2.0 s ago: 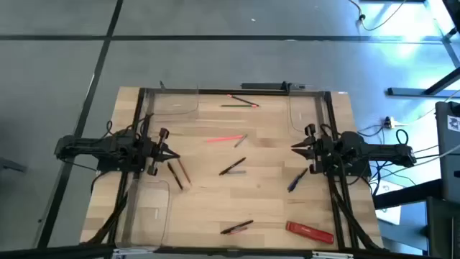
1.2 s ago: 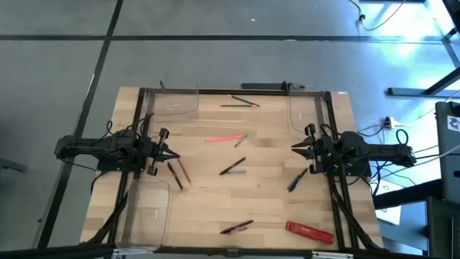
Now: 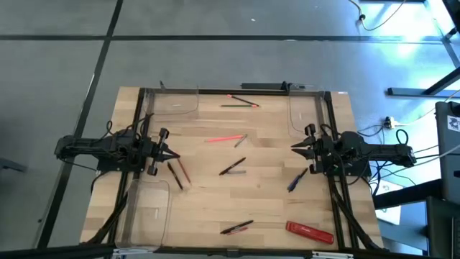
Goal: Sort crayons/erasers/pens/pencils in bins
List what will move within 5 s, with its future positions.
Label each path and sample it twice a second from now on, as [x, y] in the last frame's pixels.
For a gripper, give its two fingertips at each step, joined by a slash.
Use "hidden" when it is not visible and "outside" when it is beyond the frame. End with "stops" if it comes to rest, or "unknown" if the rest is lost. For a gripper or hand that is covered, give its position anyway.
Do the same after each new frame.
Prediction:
robot's left gripper: [180, 157]/[180, 157] [180, 154]/[180, 154] [174, 130]/[174, 130] [183, 139]/[183, 139] [180, 148]/[180, 148] [175, 146]/[175, 146] [173, 151]/[175, 152] stops
robot's right gripper: [291, 149]/[291, 146] [294, 147]/[294, 144] [296, 143]/[295, 140] [295, 140]/[295, 138] [286, 140]/[287, 138] stops

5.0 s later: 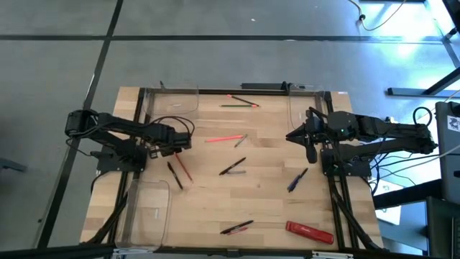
red pencil: [183, 167] [180, 168] [178, 168] [179, 167] [188, 161] [182, 135] [172, 106] [164, 96] [168, 100] [170, 105] [169, 105]
robot's left gripper: [173, 152]/[177, 151] [171, 154]/[175, 153] [172, 153]/[173, 153] [174, 152]/[174, 152] [186, 143]/[187, 143] [192, 117]/[192, 117] [178, 85]/[179, 85] [178, 81]/[178, 81] [185, 90]/[185, 90] [186, 96]/[186, 96] [184, 95]/[185, 96]
robot's right gripper: [285, 139]/[286, 137] [286, 139]/[286, 137] [286, 139]/[286, 137] [286, 139]/[286, 137] [286, 139]/[286, 136] [284, 132]/[284, 130] [277, 119]/[278, 117] [266, 118]/[267, 116] stops

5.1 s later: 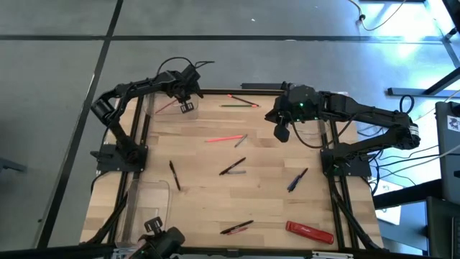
robot's left gripper: [184, 95]/[185, 96] [184, 94]/[185, 96] [190, 101]/[192, 104] [197, 122]/[199, 126] stops
robot's right gripper: [265, 119]/[266, 117] [265, 119]/[266, 117] [265, 119]/[266, 117] [257, 133]/[257, 130] [252, 134]/[252, 131] [247, 141]/[245, 135] [246, 140]/[244, 134] [247, 139]/[245, 134] [248, 143]/[246, 137] stops

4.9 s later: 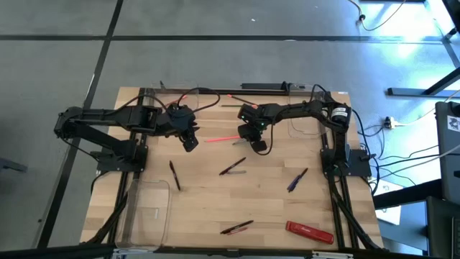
gray crayon: [241, 141] [241, 141] [240, 141] [243, 137] [246, 134] [256, 128] [292, 114] [306, 114] [304, 119] [300, 121] [300, 121]
robot's right gripper: [248, 142]/[247, 140] [249, 141]/[248, 139] [249, 142]/[249, 140] [249, 142]/[249, 140] [252, 143]/[252, 141] [259, 127]/[260, 125] [291, 105]/[293, 104] [306, 114]/[308, 113] [303, 121]/[305, 121] [300, 118]/[303, 118] [297, 116]/[302, 115]

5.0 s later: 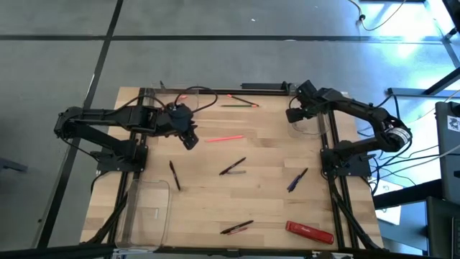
black pen: [175, 176] [175, 176] [175, 176] [175, 176] [175, 176] [175, 174] [174, 175] [172, 176] [176, 174] [180, 171] [187, 167]
robot's left gripper: [195, 123]/[197, 126] [176, 138]/[179, 138] [172, 157]/[176, 157] [171, 167]/[174, 167] [167, 168]/[170, 168] [169, 167]/[172, 167] [169, 167]/[172, 167] [169, 168]/[172, 167] [170, 167]/[171, 167] [176, 164]/[177, 164] [190, 157]/[191, 157]
robot's right gripper: [297, 116]/[302, 115] [286, 108]/[290, 105] [270, 118]/[270, 112] [268, 117]/[267, 110] [261, 116]/[260, 110] stops

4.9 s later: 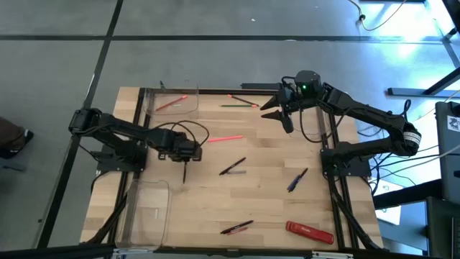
black pen: [185, 168] [189, 166] [178, 171] [161, 196] [147, 216] [152, 215] [154, 213] stops
robot's left gripper: [187, 158]/[188, 158] [191, 154]/[191, 154] [183, 157]/[183, 157] [160, 185]/[160, 185] [151, 204]/[151, 204] [153, 203]/[153, 203] [155, 200]/[156, 200] [155, 201]/[159, 202] [172, 180]/[175, 182] [177, 170]/[180, 172] [178, 169]/[181, 171]
robot's right gripper: [261, 116]/[260, 110] [261, 117]/[260, 110] [261, 116]/[260, 110] [261, 117]/[260, 111] [268, 131]/[264, 125] [271, 135]/[267, 129] [271, 135]/[266, 129] [269, 132]/[265, 126] [265, 124]/[264, 118] [249, 132]/[248, 126] [240, 137]/[239, 131]

